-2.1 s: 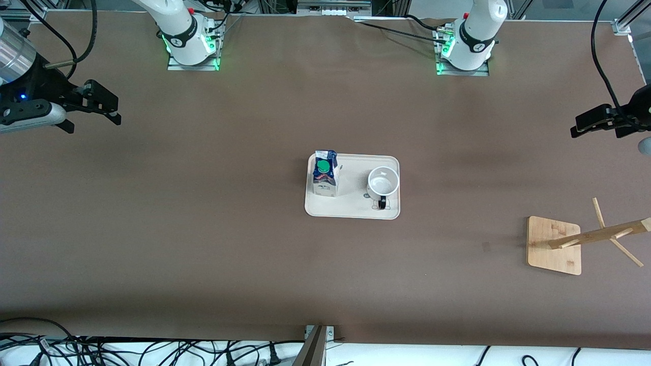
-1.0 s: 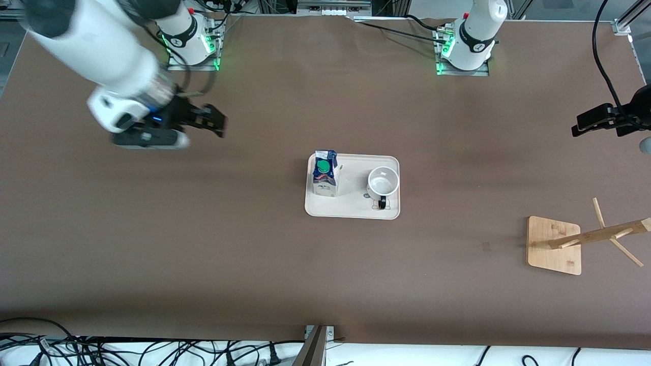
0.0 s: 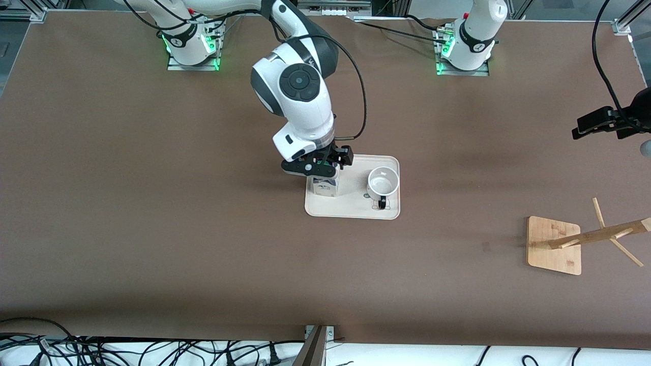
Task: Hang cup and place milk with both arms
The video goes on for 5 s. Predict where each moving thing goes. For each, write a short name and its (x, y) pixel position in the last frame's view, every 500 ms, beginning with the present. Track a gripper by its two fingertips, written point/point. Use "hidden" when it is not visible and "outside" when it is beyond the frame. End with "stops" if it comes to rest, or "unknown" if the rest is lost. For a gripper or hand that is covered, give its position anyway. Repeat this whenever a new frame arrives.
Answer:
blue and white milk carton: (324, 173) (324, 173) (315, 174) (299, 175) (284, 176) (248, 179) (197, 184) stops
left gripper: (335, 171)/(316, 165) (335, 170)/(316, 165) (324, 171)/(308, 165) (304, 174)/(296, 164) (285, 177)/(284, 162) (245, 183)/(247, 166) (190, 191)/(190, 174) (191, 193)/(191, 176) (183, 179)/(183, 165) (165, 160)/(165, 148) (152, 152)/(152, 140)
right gripper: (574, 138)/(578, 123) (581, 147)/(588, 132) (582, 151)/(589, 137) (578, 153)/(584, 139) (574, 155)/(579, 141) (531, 156)/(535, 143) (460, 158)/(462, 146) (399, 163)/(400, 153) (370, 181)/(371, 170) stops

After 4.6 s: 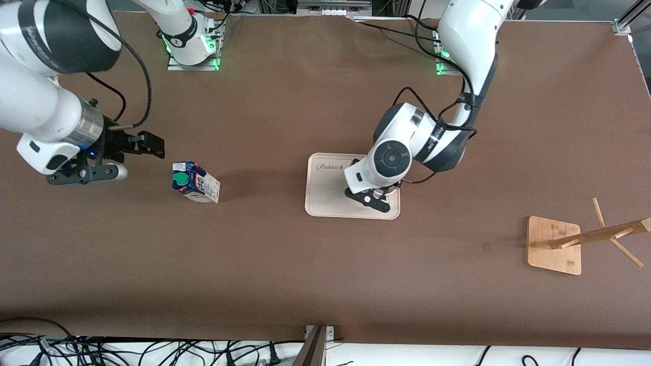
white smiley cup with black handle: (382, 184) (382, 184) (382, 184) (382, 183) (383, 179) (390, 179) (439, 194) (487, 208) (534, 220) (570, 225) (577, 229)
left gripper: (163, 158)/(163, 145) (151, 151)/(151, 139) (138, 145)/(138, 132) (140, 151)/(140, 137) (143, 150)/(143, 137) (141, 147)/(141, 134) (141, 151)/(142, 137) (141, 156)/(142, 141) stops
right gripper: (371, 183)/(371, 171) (372, 184)/(373, 172) (372, 185)/(374, 174) (373, 183)/(375, 176) (373, 179)/(375, 172) (380, 178)/(382, 171) (427, 187)/(427, 180) (474, 196)/(473, 190) (520, 204)/(518, 197) (558, 208)/(556, 202) (566, 211)/(564, 205)

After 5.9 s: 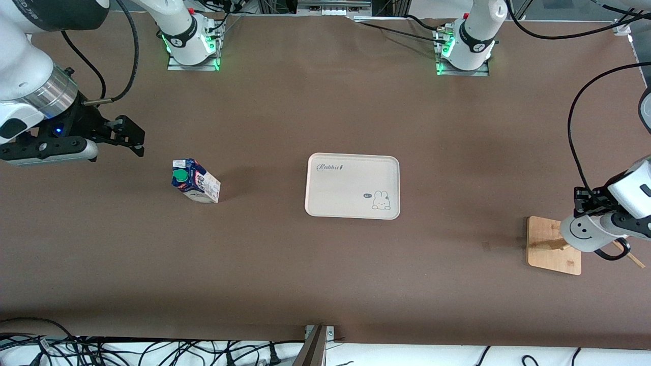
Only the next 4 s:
white smiley cup with black handle: (589, 235) (588, 225) (597, 233) (597, 227) (600, 243) (600, 242) (596, 236) stops
right gripper: (580, 218)/(578, 211) (579, 208)/(578, 201) (578, 197)/(583, 184) (583, 159)/(591, 144) (573, 146)/(581, 132) (570, 141)/(576, 128) (562, 140)/(565, 126) (561, 133)/(564, 117) (559, 125)/(563, 109)

